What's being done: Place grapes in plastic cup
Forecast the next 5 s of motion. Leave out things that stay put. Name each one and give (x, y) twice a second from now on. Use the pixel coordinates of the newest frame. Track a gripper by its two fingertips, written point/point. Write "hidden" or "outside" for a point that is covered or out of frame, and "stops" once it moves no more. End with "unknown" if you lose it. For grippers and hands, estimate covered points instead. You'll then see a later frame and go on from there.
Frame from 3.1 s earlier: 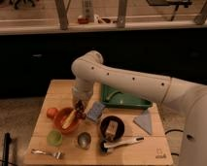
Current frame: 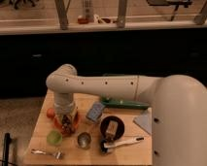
bunch of dark grapes: (67, 126) (64, 127) (61, 129) (57, 132) (55, 134) (54, 135) (54, 137) (54, 138) stops
robot's right gripper: (65, 126)/(64, 126) (62, 127)/(61, 127) (58, 130)/(57, 130) (54, 133)/(53, 134) (52, 136)/(50, 137) (53, 137)/(48, 139) (59, 135)/(38, 143) (62, 132)/(35, 143) (62, 131)/(35, 142) stops

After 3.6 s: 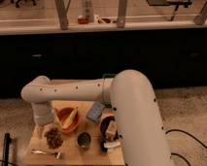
bunch of dark grapes: (54, 138) (54, 139) (54, 139) (54, 139) (54, 141) (57, 151) (49, 160) hidden hidden hidden hidden
green plastic cup: (55, 138) (55, 138) (55, 138) (55, 138) (55, 139) (56, 143) (47, 143) hidden hidden hidden hidden

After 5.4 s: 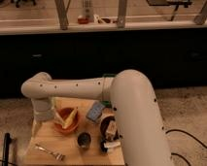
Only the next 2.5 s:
green plastic cup: (50, 103) (54, 103) (58, 102) (62, 102) (60, 102) (59, 102)

